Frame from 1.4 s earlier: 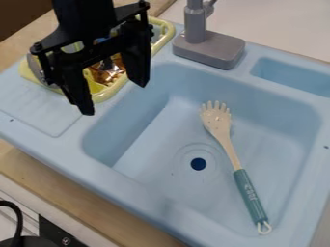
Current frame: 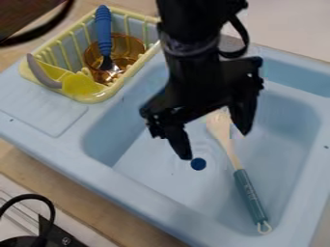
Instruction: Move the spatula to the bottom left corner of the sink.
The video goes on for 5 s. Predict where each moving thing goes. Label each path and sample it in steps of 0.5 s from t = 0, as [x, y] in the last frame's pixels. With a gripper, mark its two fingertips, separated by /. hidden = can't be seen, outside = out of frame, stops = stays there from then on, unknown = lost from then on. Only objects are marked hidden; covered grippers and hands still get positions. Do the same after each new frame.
beige pasta spatula with teal handle: [233, 160] [233, 160] [233, 160] [229, 161] [223, 164] [204, 150] [176, 124] [141, 102] [83, 89] [52, 86] [43, 88]
black robot gripper: [187, 158]/[245, 134] [207, 179]/[261, 158] [218, 194]/[269, 176] [220, 197]/[260, 181] [226, 195]/[250, 185] [215, 180]/[233, 170] [192, 155]/[210, 143] [161, 132]/[180, 117] [99, 114]/[116, 101] [68, 110]/[85, 97] [61, 112]/[78, 100]

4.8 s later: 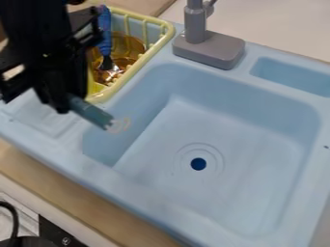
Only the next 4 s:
beige pasta spatula with teal handle: [45, 89] [39, 87] [30, 85] [26, 89] [28, 94] [31, 99] [34, 103] stops
black robot gripper: [63, 112]/[80, 101] [57, 110]/[74, 98] [50, 109]/[66, 97] [45, 113]/[61, 101] [46, 116]/[61, 105] [37, 123]/[64, 100] [23, 126]/[64, 91] [15, 114]/[57, 79] [18, 88]/[57, 56]

